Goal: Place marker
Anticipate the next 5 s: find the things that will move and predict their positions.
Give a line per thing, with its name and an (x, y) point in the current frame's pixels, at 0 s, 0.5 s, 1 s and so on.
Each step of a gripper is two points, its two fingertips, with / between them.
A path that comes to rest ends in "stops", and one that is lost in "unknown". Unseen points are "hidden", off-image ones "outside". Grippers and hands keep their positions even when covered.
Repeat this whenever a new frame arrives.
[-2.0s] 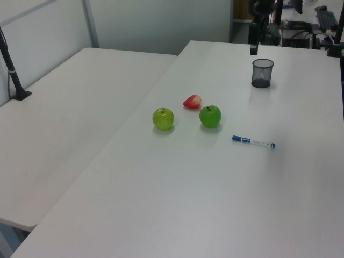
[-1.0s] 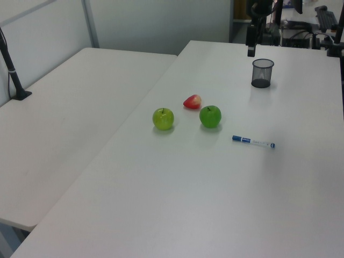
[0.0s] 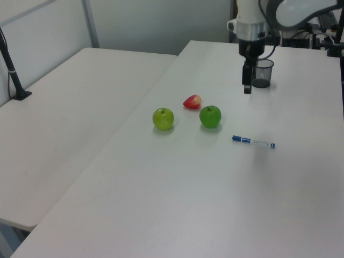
blue and white marker: (253, 142) (253, 142) (253, 142) (253, 142) (253, 142) (253, 142) (254, 140) (254, 140) (251, 128) (254, 94) (261, 66)
gripper: (252, 79)/(247, 93) (250, 103)/(245, 116) (248, 117)/(242, 131) (245, 124)/(239, 138) (244, 128)/(238, 141) (242, 133)/(238, 142) (239, 137)/(238, 140) (239, 137)/(238, 140) (236, 126)/(234, 128) (237, 92)/(235, 95) (243, 65)/(242, 68)

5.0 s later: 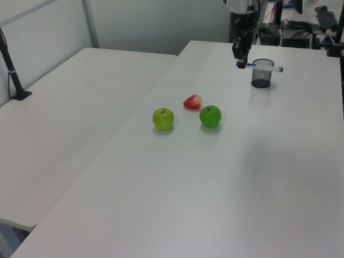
blue and white marker: (261, 67) (269, 52) (268, 44) (262, 41) (259, 46) (258, 54) (258, 59) (260, 68) stops
gripper: (243, 65)/(242, 68) (254, 51)/(253, 53) (255, 42)/(254, 43) (249, 34)/(247, 36) (248, 36)/(246, 38) (248, 47)/(246, 49) (249, 48)/(246, 50) (254, 43)/(243, 52) (251, 42)/(240, 51) (240, 40)/(230, 49) (243, 48)/(237, 58)

